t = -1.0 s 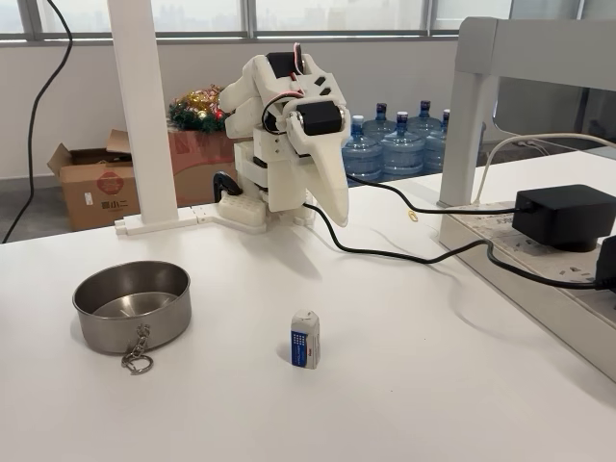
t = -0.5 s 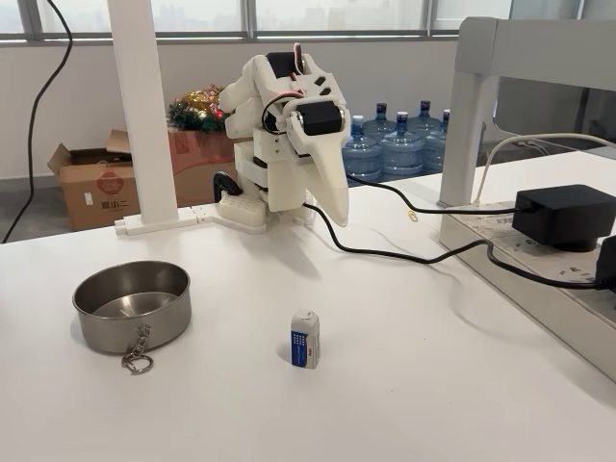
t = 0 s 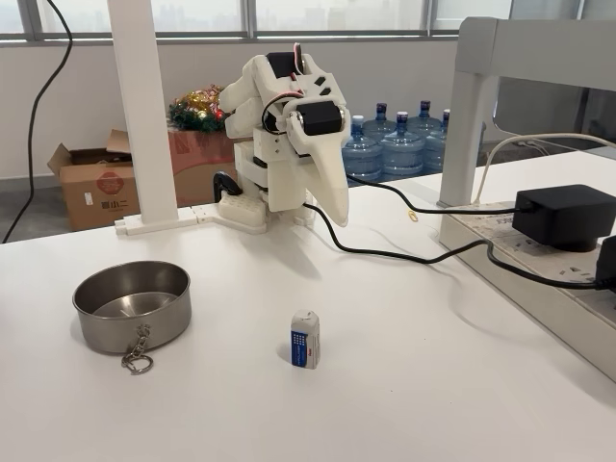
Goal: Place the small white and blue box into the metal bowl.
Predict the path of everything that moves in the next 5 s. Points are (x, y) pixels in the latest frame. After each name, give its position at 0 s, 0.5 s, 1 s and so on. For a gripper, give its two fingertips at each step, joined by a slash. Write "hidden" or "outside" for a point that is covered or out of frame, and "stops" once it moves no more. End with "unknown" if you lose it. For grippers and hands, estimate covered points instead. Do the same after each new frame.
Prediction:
gripper: (341, 220)/(341, 220) (341, 220)/(341, 220) (341, 220)/(341, 220) (341, 220)/(341, 220) (338, 221)/(338, 221) (337, 234)/(337, 234) (294, 256)/(294, 256) (282, 260)/(260, 260) (316, 295)/(262, 298) (327, 315)/(270, 319) (335, 328)/(277, 335)

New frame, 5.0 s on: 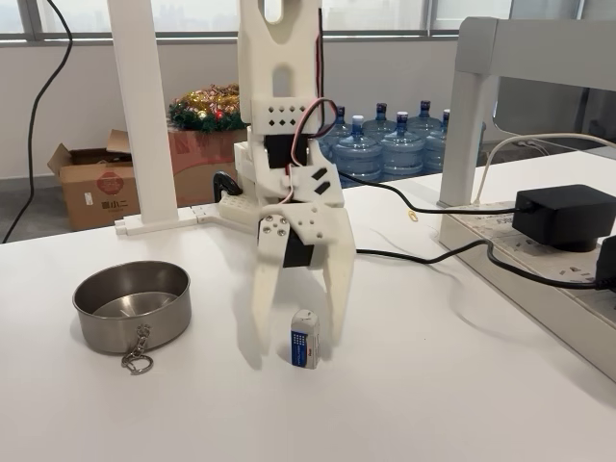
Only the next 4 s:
small white and blue box: (305, 340) (294, 332) (284, 324) (261, 318) (220, 312) (179, 307) (154, 304) stops
gripper: (335, 328)/(277, 335) (331, 334)/(290, 338) (318, 336)/(306, 337) (250, 282)/(239, 282) (138, 250)/(130, 249) (140, 240)/(123, 237) (234, 197)/(234, 197) (398, 147)/(398, 147) (370, 202)/(370, 202)

